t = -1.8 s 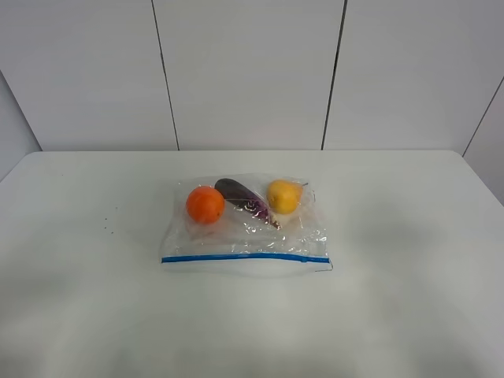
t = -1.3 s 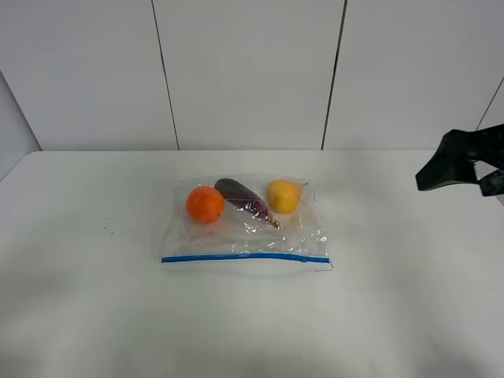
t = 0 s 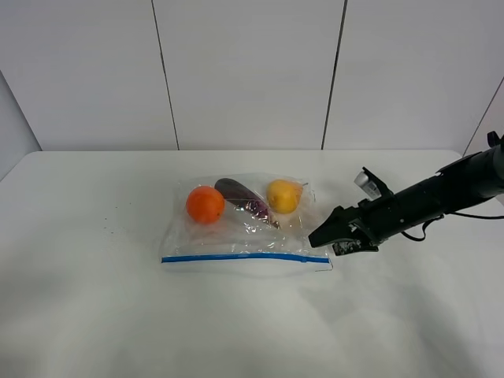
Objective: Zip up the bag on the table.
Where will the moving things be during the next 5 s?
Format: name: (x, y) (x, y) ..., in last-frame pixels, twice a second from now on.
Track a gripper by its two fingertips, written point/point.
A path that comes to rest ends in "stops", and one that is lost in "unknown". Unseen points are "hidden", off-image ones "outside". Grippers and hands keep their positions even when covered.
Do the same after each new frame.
clear blue-zip bag of produce: (246, 220) (246, 220) (246, 220) (244, 218) (243, 217) (242, 217) (241, 214) (240, 200) (240, 190) stops
right gripper: (310, 242)/(335, 251) (307, 236)/(329, 245) (302, 242)/(320, 253) (304, 245)/(317, 253) (308, 249)/(313, 252) (308, 249)/(311, 252) (305, 244)/(309, 247) (306, 219)/(308, 223) (306, 200)/(307, 204) stops

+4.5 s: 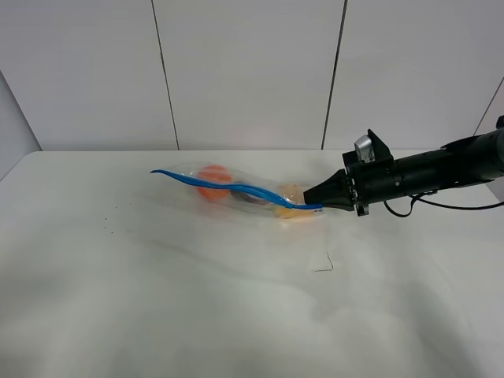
left gripper: outside outside outside outside (150, 118)/(169, 178) (216, 142)/(230, 194) (253, 158)/(262, 209) (281, 171)/(286, 219) (286, 179)/(291, 215) (290, 186)/(295, 210) (294, 193)/(298, 207)

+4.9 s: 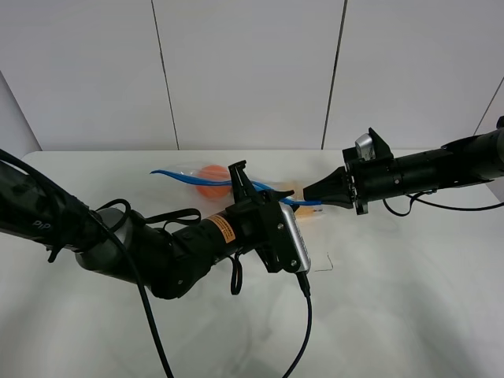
left gripper: (294, 192)/(298, 207) (295, 195)/(298, 205) (291, 198)/(293, 205) (257, 189)/(260, 195) (215, 176)/(218, 181) (173, 162)/(176, 167) (151, 155)/(160, 165) (137, 151)/(153, 168) (108, 166)/(123, 190) (107, 164)/(120, 185) (117, 172)/(124, 187)

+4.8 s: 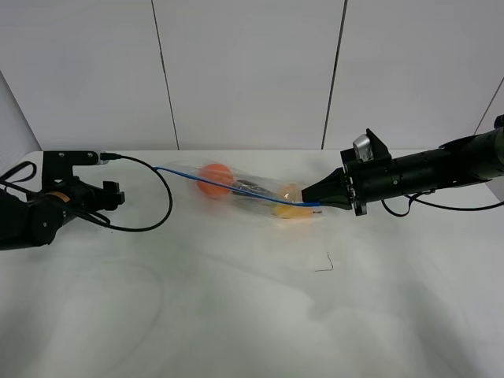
clear blue-zip bag of produce: (239, 189) (239, 189) (239, 189) (239, 189) (239, 190) (239, 192) (239, 192) (239, 193) (239, 193) (238, 197) (239, 215)
left gripper: (116, 184)/(123, 197) (117, 149)/(125, 169) (79, 172)/(113, 176) (39, 194)/(90, 185) (0, 205)/(39, 197) outside outside outside outside outside outside
right gripper: (302, 196)/(305, 201) (302, 196)/(305, 201) (302, 196)/(305, 201) (302, 196)/(305, 201) (303, 198)/(305, 202) (303, 200)/(306, 205) (303, 200)/(306, 205) (303, 201)/(306, 206) (303, 202)/(306, 207) (305, 207)/(307, 211) (337, 199)/(358, 201)

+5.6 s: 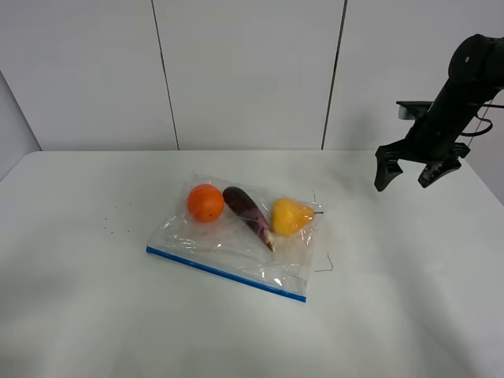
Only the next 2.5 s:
right gripper: (379, 190)/(424, 187) (395, 203)/(445, 198) (445, 283)/(500, 281) (474, 331)/(502, 329) outside outside

